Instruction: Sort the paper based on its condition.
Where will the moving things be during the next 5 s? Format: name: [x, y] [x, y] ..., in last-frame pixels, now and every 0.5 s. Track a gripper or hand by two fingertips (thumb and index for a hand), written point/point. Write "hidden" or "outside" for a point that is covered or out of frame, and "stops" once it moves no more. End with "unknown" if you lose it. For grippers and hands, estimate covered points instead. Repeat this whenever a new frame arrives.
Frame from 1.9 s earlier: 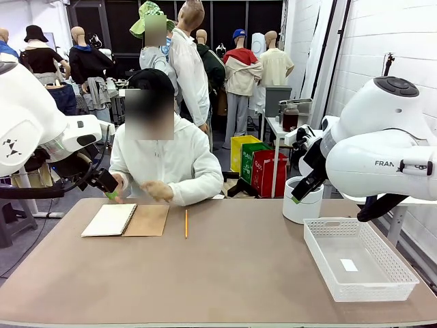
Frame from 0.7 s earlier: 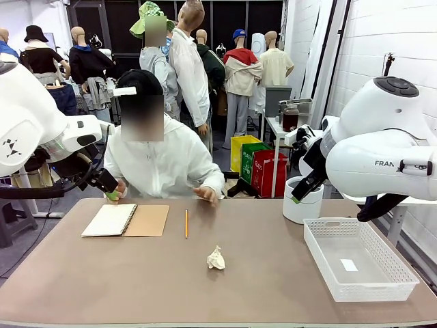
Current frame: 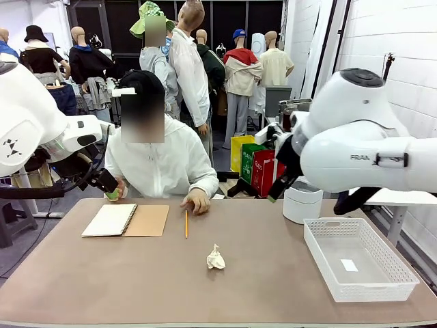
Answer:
orange pencil: [186, 223] [158, 203] [124, 184] [114, 193] [104, 203] [99, 208] [100, 208] [100, 208] [97, 207] stops
hand on the left: [123, 189]/[119, 196] [129, 185]/[127, 192] [128, 179]/[126, 184] [122, 194]/[121, 200] [116, 210]/[116, 216] [113, 219]/[113, 225] stops
hand on the right: [182, 204]/[195, 212] [160, 190]/[163, 196] [141, 176]/[139, 184] [137, 187]/[131, 198] [132, 197]/[123, 212] [129, 204]/[119, 220] stops
robot's right gripper: [291, 181]/[272, 199] [258, 195]/[244, 215] [251, 202]/[239, 224] [250, 202]/[239, 224] [231, 218]/[222, 241] [222, 240]/[216, 263] [217, 242]/[213, 265] [217, 239]/[213, 262] [216, 245]/[212, 267] [214, 251]/[210, 272] [213, 255]/[211, 268]

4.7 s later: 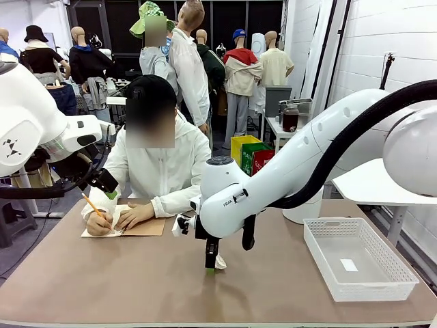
crumpled paper ball: [216, 259] [213, 258] [218, 246] [233, 217] [249, 187] [259, 173] [262, 172] [273, 170] [290, 170] [300, 173] [302, 178]
robot's right gripper: [213, 253]/[210, 271] [214, 257]/[212, 265] [213, 259]/[213, 260] [219, 245]/[219, 245] [247, 192]/[247, 193] [263, 172]/[263, 172] [263, 172]/[263, 172] [276, 171]/[276, 171] [295, 170]/[295, 170] [303, 172]/[303, 172] [303, 177]/[303, 178]

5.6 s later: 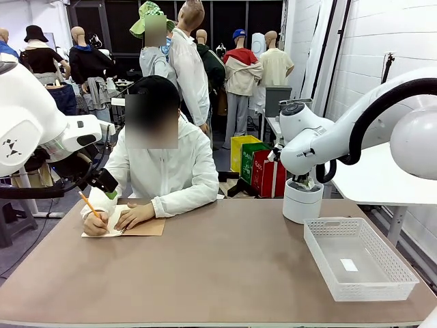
crumpled paper ball: [303, 182] [304, 191] hidden hidden hidden hidden hidden hidden hidden hidden hidden
robot's right gripper: [306, 182]/[306, 183] [309, 177]/[304, 186] [310, 168]/[301, 185] [311, 167]/[300, 184] [311, 167]/[300, 184] [311, 167]/[300, 184] [293, 161]/[280, 176] [278, 162]/[264, 174] [272, 175]/[259, 189] [272, 175]/[259, 189] [268, 170]/[252, 181]

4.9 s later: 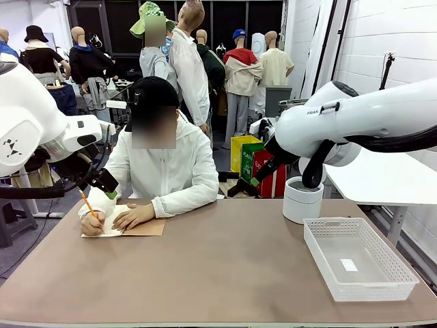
orange pencil: [92, 210] [87, 210] [88, 211] [87, 211] [88, 211] [83, 212] stops
hand on the left: [104, 219]/[102, 227] [99, 219]/[98, 227] [100, 219]/[98, 227] [99, 219]/[97, 227] [100, 219]/[98, 227] [95, 219]/[93, 226] stops
robot's right gripper: [269, 171]/[254, 183] [264, 166]/[248, 176] [259, 159]/[245, 170] stops

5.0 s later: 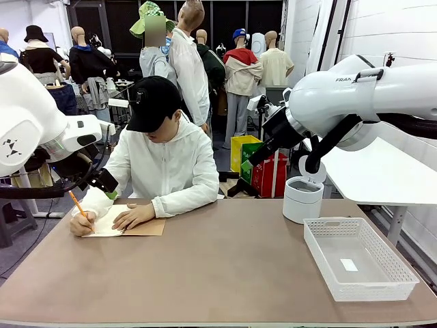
orange pencil: [81, 211] [81, 211] [81, 211] [81, 212] [81, 211] [78, 212] [76, 212] [74, 214] [109, 202] [141, 213] [156, 217]
hand on the left: [93, 219]/[92, 227] [92, 219]/[91, 227] [92, 219]/[90, 227] [91, 219]/[89, 227] [90, 219]/[88, 226] [88, 219]/[86, 228] [87, 220]/[84, 228] [83, 221]/[81, 228] [104, 202]/[101, 206] [113, 214]/[106, 219] [118, 215]/[111, 223]
hand on the right: [128, 205]/[113, 222] [128, 205]/[113, 222] [128, 205]/[113, 222] [128, 205]/[113, 222] [128, 205]/[113, 222] [128, 205]/[113, 222] [128, 205]/[113, 222] [128, 205]/[113, 222] [126, 200]/[124, 209] [142, 205]/[140, 213] [143, 209]/[138, 218]

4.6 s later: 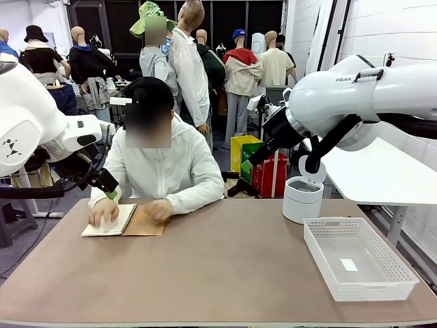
orange pencil: [147, 215] [158, 218] [169, 220] [178, 223] stops
flat white notebook page: [109, 220] [109, 219] [110, 218] [111, 216] [126, 202] [140, 187] [143, 183] [141, 184] [146, 172] [146, 175] [171, 180]
hand on the left: [115, 216]/[107, 221] [119, 215]/[112, 223] [123, 213]/[116, 225] [130, 211]/[123, 225] [150, 196]/[145, 206] [158, 173]/[158, 181] [154, 166]/[157, 171] [147, 168]/[153, 173] [135, 163]/[138, 165] [120, 157]/[122, 163] [125, 179]/[125, 186]
hand on the right: [145, 206]/[143, 213] [142, 210]/[137, 220] [138, 213]/[131, 226] [136, 216]/[126, 231] [136, 217]/[126, 231] [135, 217]/[126, 231] [135, 217]/[126, 231] [135, 217]/[126, 230] [155, 184]/[157, 189] [165, 182]/[169, 186] [188, 186]/[190, 191]

